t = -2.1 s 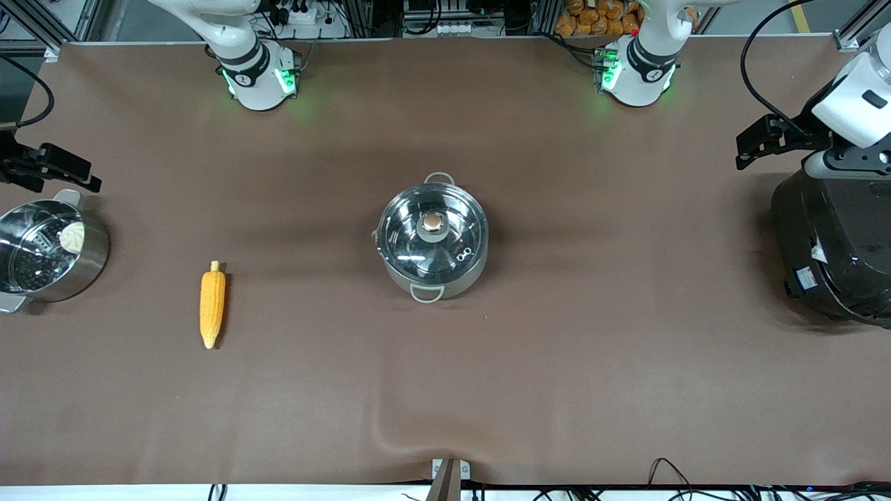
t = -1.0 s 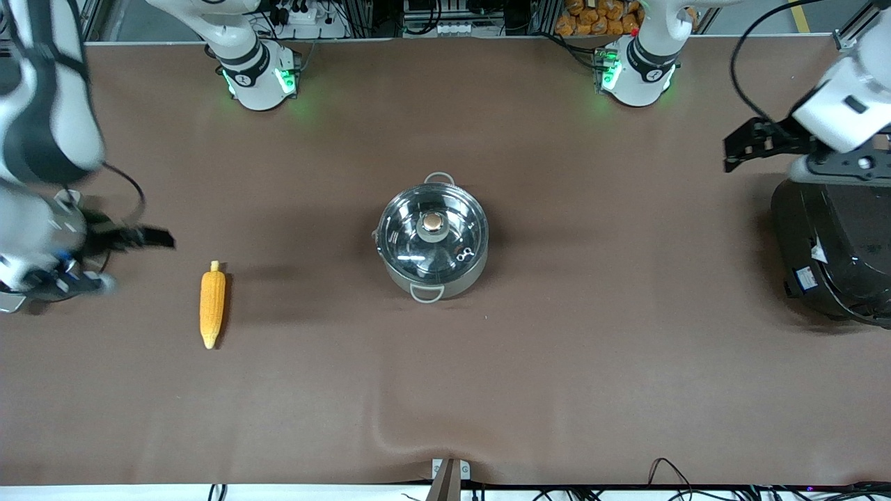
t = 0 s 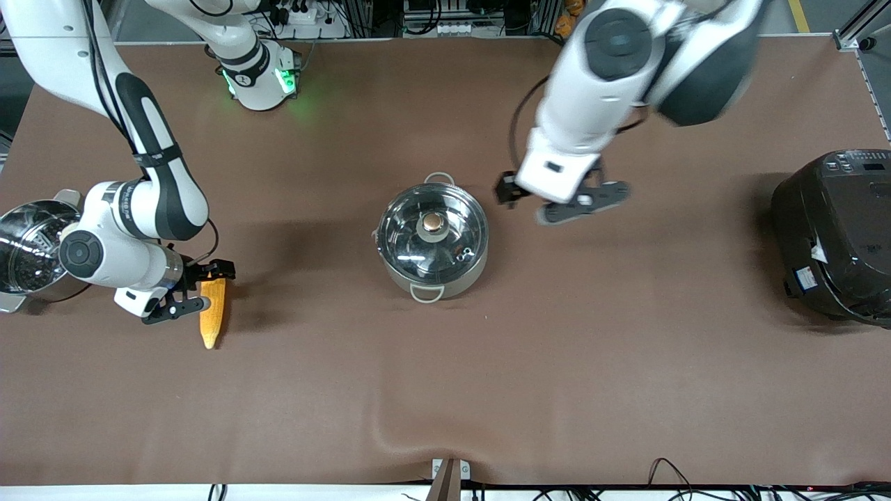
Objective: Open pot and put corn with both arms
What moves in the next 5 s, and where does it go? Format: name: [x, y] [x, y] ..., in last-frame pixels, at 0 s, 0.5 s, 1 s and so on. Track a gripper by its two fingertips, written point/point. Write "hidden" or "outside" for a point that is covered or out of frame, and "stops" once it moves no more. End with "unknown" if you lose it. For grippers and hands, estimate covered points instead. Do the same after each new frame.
yellow corn cob: [212, 305] [212, 305] [212, 305] [212, 305] [213, 305] [213, 304] [212, 302] [213, 302] [218, 303] [223, 302] [243, 295]
glass pot lid with knob: [433, 231] [433, 231] [433, 231] [433, 231] [433, 231] [433, 231] [433, 231] [433, 231] [433, 231] [435, 229] [473, 223]
robot's left gripper: [511, 205]/[559, 189] [437, 219]/[479, 202] [422, 233]/[461, 216] [419, 233]/[455, 218] [422, 234]/[454, 220] [421, 234]/[453, 220] [422, 232]/[451, 220] [423, 232]/[449, 221] [424, 231]/[444, 223] [421, 231]/[441, 223] [452, 216]/[475, 205]
robot's right gripper: [194, 285]/[230, 275] [193, 298]/[229, 288] [192, 309]/[227, 298] [196, 307]/[230, 297] [205, 304]/[222, 299] [208, 302]/[222, 297] [207, 302]/[221, 297] [207, 303]/[221, 297] [214, 304]/[229, 298] [215, 303]/[230, 296] [227, 294]/[242, 285]

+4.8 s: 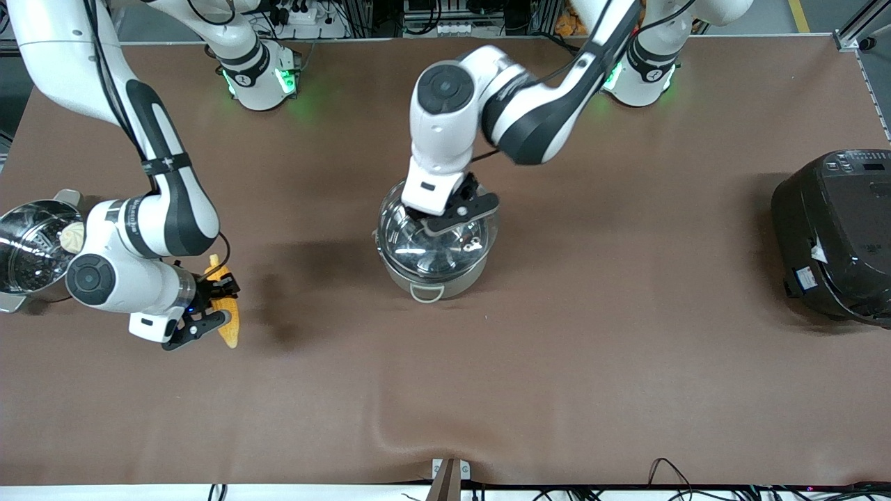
yellow corn cob: [224, 301] [265, 289] [326, 268] [389, 247] [427, 238] stops
glass pot lid with knob: [439, 225] [512, 220] [562, 225] [611, 231] [633, 239] [629, 244] stops
robot's left gripper: [428, 221]/[449, 212] [503, 218]/[526, 205] [608, 219]/[631, 210] [635, 232]/[655, 223] [632, 240]/[650, 232] [626, 246]/[643, 239] [622, 249]/[649, 238] [632, 266]/[665, 253] [693, 253]/[737, 240] [749, 232]/[804, 227] [787, 193]/[848, 188]
robot's right gripper: [218, 302]/[233, 294] [259, 290]/[273, 281] [341, 264]/[354, 253] [391, 243]/[402, 231] [419, 247]/[428, 235] [418, 248]/[427, 236] [407, 247]/[430, 220] [350, 266]/[385, 241] [241, 283]/[288, 267] [144, 265]/[194, 251] [64, 203]/[119, 197]

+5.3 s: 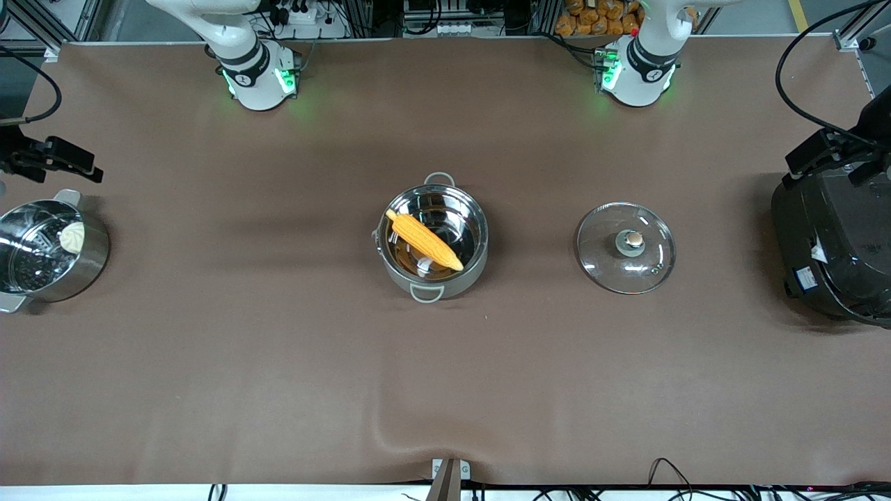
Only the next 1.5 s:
robot's left gripper: [789, 186]/[851, 181] [787, 175]/[850, 172] [767, 176]/[829, 174] [751, 178]/[812, 179]
robot's right gripper: [47, 179]/[100, 179] [63, 172]/[115, 174] stops

